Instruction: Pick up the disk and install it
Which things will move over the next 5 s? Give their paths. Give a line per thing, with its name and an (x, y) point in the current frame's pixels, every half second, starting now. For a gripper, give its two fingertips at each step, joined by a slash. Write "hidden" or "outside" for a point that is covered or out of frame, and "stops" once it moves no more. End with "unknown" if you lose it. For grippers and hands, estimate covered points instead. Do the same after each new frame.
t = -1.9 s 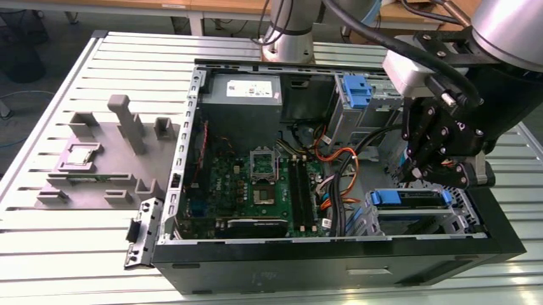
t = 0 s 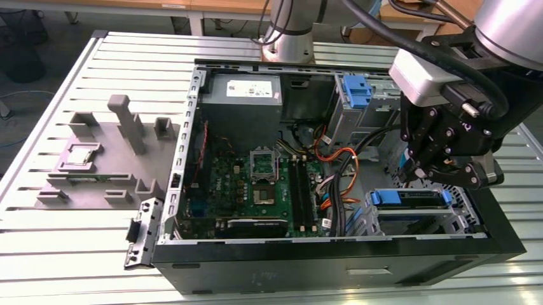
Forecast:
gripper: (409, 177)/(409, 177) (409, 177)/(410, 177) (409, 177)/(410, 177) (410, 176)/(410, 176) (411, 174)/(411, 174) (411, 174)/(411, 174) (411, 174)/(411, 174) (411, 174)/(411, 174) (412, 174)/(412, 174) (412, 174)/(413, 174) (420, 173)/(420, 173)

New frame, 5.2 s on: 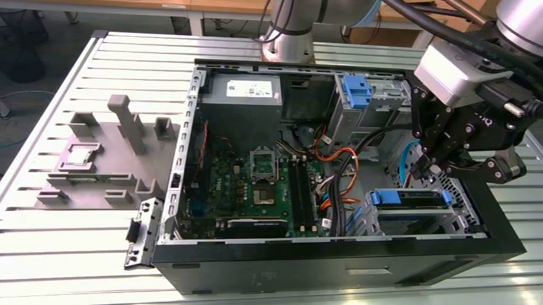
multicolored SATA power cable: (410, 177) (413, 174) (416, 173) (418, 173) (419, 173) (419, 172) (419, 172) (419, 172) (419, 172) (421, 171) (424, 170)
gripper: (423, 173)/(423, 173) (431, 171)/(431, 172) (434, 171)/(434, 171) (436, 171)/(436, 171) (437, 171)/(437, 171) (437, 171)/(437, 171) (437, 171)/(437, 171) (437, 171)/(437, 171) (437, 170)/(437, 171) (438, 170)/(438, 170) (446, 169)/(446, 169)

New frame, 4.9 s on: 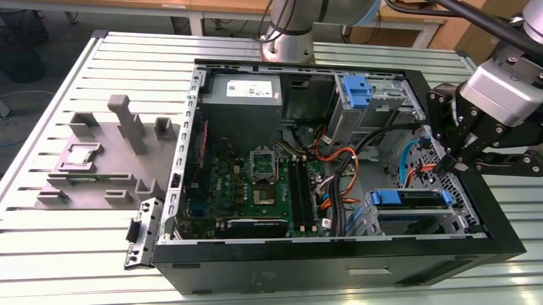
gripper: (444, 170)/(444, 170) (450, 169)/(451, 169) (455, 168)/(455, 169) (455, 169)/(455, 169) (455, 170)/(455, 170) (458, 169)/(458, 169) (465, 167)/(465, 167) stops

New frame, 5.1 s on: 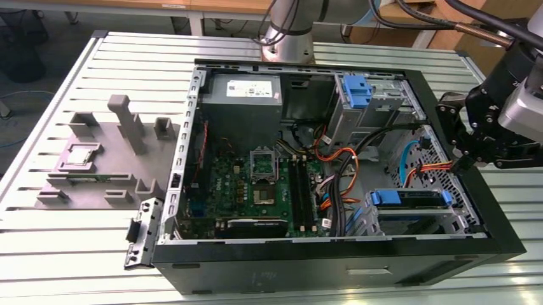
gripper: (462, 167)/(463, 167) (462, 167)/(462, 167) (461, 166)/(461, 166) (461, 164)/(461, 164) (458, 162)/(464, 164) (455, 161)/(467, 166) stops

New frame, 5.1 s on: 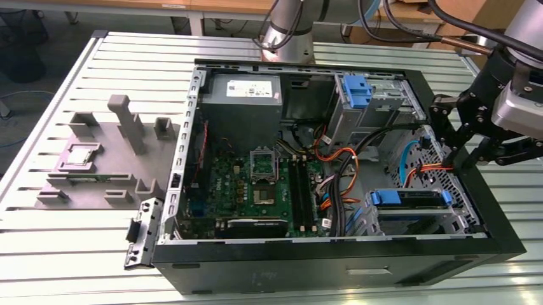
gripper: (452, 162)/(468, 168) (452, 162)/(468, 168) (457, 163)/(463, 166) (457, 163)/(463, 165) (454, 163)/(460, 165) stops

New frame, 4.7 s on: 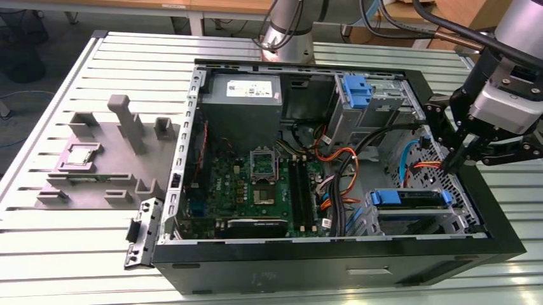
gripper: (451, 165)/(456, 167) (451, 165)/(456, 167) (449, 165)/(454, 168) (448, 166)/(454, 169) (448, 168)/(453, 171) (447, 169)/(452, 172) (441, 169)/(445, 173) (439, 171)/(444, 175) (438, 173)/(442, 177) stops

